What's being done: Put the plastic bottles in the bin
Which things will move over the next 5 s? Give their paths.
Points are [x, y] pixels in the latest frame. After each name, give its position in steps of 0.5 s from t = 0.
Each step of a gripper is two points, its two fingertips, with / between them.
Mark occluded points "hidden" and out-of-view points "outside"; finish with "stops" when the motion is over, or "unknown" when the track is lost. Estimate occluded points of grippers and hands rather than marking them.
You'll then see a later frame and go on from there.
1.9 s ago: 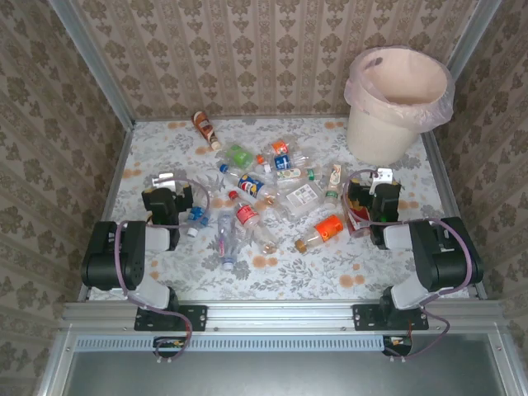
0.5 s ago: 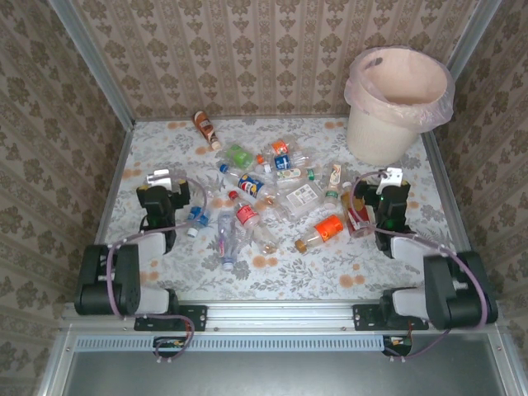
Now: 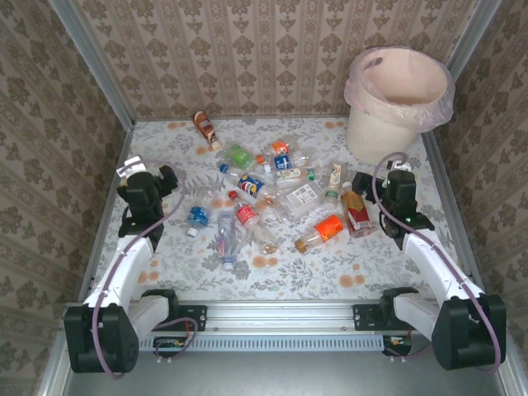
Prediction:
amber tea bottle with red label: [356, 211] [356, 211] [357, 211] [364, 211] [365, 193] [360, 107] [384, 68] [386, 66] [374, 75] [372, 95] hidden
robot's left gripper: [132, 181]/[161, 167] [144, 195]/[169, 177] [149, 196]/[172, 177] [150, 195]/[173, 177] [154, 194]/[177, 176] [174, 171]/[198, 158] [175, 172]/[199, 160] [176, 176]/[200, 163] [176, 178]/[201, 165] [176, 178]/[200, 166] [174, 185]/[199, 172]
robot's right gripper: [361, 176]/[389, 185] [345, 202]/[371, 212] [346, 206]/[371, 215] [357, 206]/[376, 214] [357, 191]/[374, 198] [353, 107]/[369, 111] [392, 48]/[409, 56] [379, 64]/[396, 70] [362, 71]/[381, 77] [355, 77]/[376, 84] [356, 83]/[382, 89]

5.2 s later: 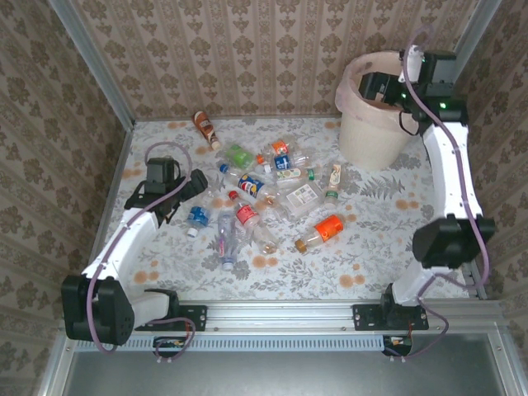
water bottle with blue label: [200, 211] [200, 211] [200, 211] [201, 209] [206, 196] [223, 173] [283, 162] [307, 163] [310, 163] [316, 157] [343, 130]
robot's left gripper: [174, 193]/[199, 180] [181, 206]/[208, 196] [187, 215]/[213, 211] [186, 221]/[207, 217] [190, 216]/[207, 212] [214, 175]/[230, 175] [282, 168]/[293, 173] [307, 172]/[313, 180] [307, 171]/[313, 179] [300, 165]/[311, 173] [246, 160]/[272, 162]
robot's right gripper: [364, 83]/[392, 88] [367, 120]/[392, 129] [371, 121]/[397, 130] [370, 124]/[396, 133] [366, 127]/[391, 137] [336, 144]/[355, 151] [310, 152]/[326, 154] [305, 148]/[315, 146] [307, 148]/[312, 145] [308, 142]/[316, 140] [344, 105]/[357, 108]

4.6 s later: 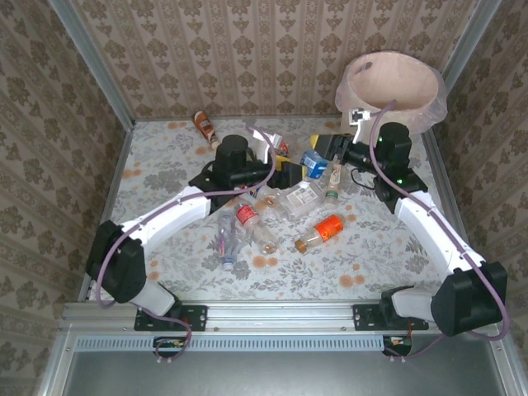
water bottle with blue label: [318, 155] [350, 123] [382, 92] [393, 87] [390, 100] hidden hidden hidden hidden hidden hidden
robot's left gripper: [290, 162]/[305, 169] [236, 162]/[264, 162] [222, 166]/[251, 163] [223, 171]/[252, 167] [213, 178]/[242, 170] [207, 181]/[235, 171] [206, 183]/[234, 172] [205, 188]/[231, 176] [204, 192]/[229, 179] [202, 193]/[226, 178] [198, 194]/[222, 179]
robot's right gripper: [312, 137]/[322, 137] [354, 94]/[369, 98] [394, 59]/[412, 66] [393, 73]/[413, 78] [384, 80]/[407, 85] [380, 80]/[408, 87] [376, 81]/[408, 86] [367, 117]/[395, 124] [340, 145]/[364, 154] [323, 174]/[350, 182] [328, 180]/[349, 185]

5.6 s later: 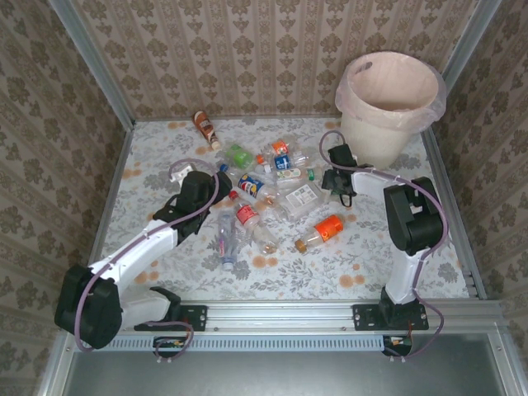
clear bottle with cream and green label: [335, 181] [336, 172] [337, 163] [343, 134] [361, 93] [394, 67] [403, 80] hidden hidden hidden hidden
robot's left gripper: [198, 194]/[221, 179] [197, 195]/[220, 179] [195, 197]/[218, 180] [189, 206]/[209, 186] [184, 206]/[204, 185] [182, 211]/[201, 190] [179, 214]/[197, 192] stops
robot's right gripper: [330, 183]/[346, 186] [330, 173]/[345, 176] [327, 159]/[342, 161] [333, 133]/[349, 134] [351, 88]/[367, 92] [387, 62]/[404, 68] [399, 73]/[417, 78] [413, 80]/[434, 83] [417, 82]/[442, 85] [406, 84]/[436, 87] [398, 83]/[432, 90]

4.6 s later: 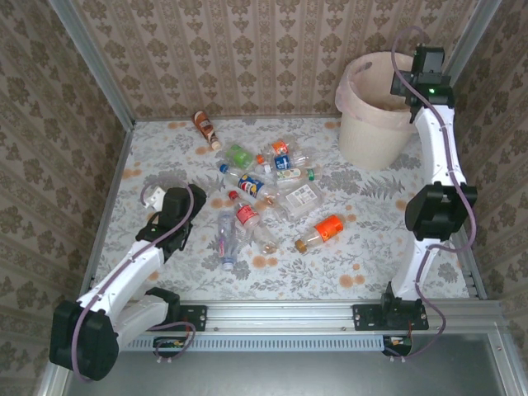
bottle with orange label and gold cap: [322, 232] [322, 232] [322, 232] [322, 232] [322, 232] [322, 232] [322, 232] [323, 228] [323, 224] [322, 200] [328, 148]
robot's left gripper: [176, 215]/[194, 192] [178, 215]/[195, 193] [184, 205]/[201, 183] [196, 194]/[214, 173] [196, 195]/[215, 174] [197, 195]/[215, 174] [197, 196]/[215, 175] [196, 196]/[214, 175] [195, 196]/[214, 175] [198, 195]/[217, 175] [202, 192]/[222, 173]
robot's right gripper: [405, 81]/[436, 85] [394, 88]/[427, 97] [372, 126]/[394, 140] [339, 177]/[358, 194] [334, 211]/[350, 235] [325, 219]/[338, 243] [321, 221]/[333, 244] [323, 226]/[334, 243] [321, 212]/[331, 223] [318, 194]/[331, 201] [325, 137]/[337, 141]

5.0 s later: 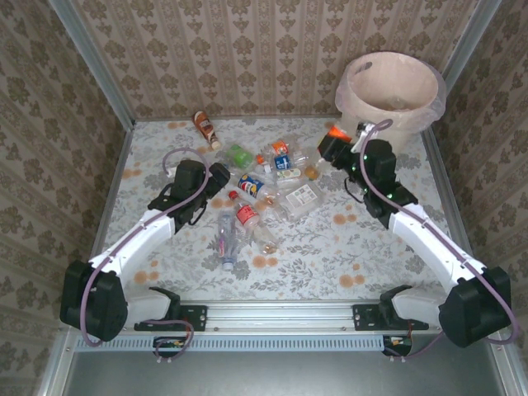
bottle with orange label and gold cap: [328, 148] [366, 95] [403, 72] [405, 82] [405, 90] hidden hidden hidden hidden hidden hidden
robot's left gripper: [202, 192]/[222, 173] [202, 192]/[221, 172] [198, 193]/[218, 174] [197, 194]/[217, 174] [196, 194]/[216, 174] [196, 195]/[216, 175] [196, 196]/[216, 176] [195, 195]/[220, 180] [210, 222]/[239, 215] [216, 251]/[242, 250] [220, 256]/[236, 255]
robot's right gripper: [324, 138]/[337, 142] [360, 78]/[376, 82] [399, 61]/[417, 67] [407, 72]/[425, 76] [398, 91]/[416, 94] [394, 92]/[426, 98] [394, 98]/[428, 106] [382, 115]/[409, 126] [378, 126]/[401, 138] [375, 129]/[398, 140] [375, 129]/[398, 141]

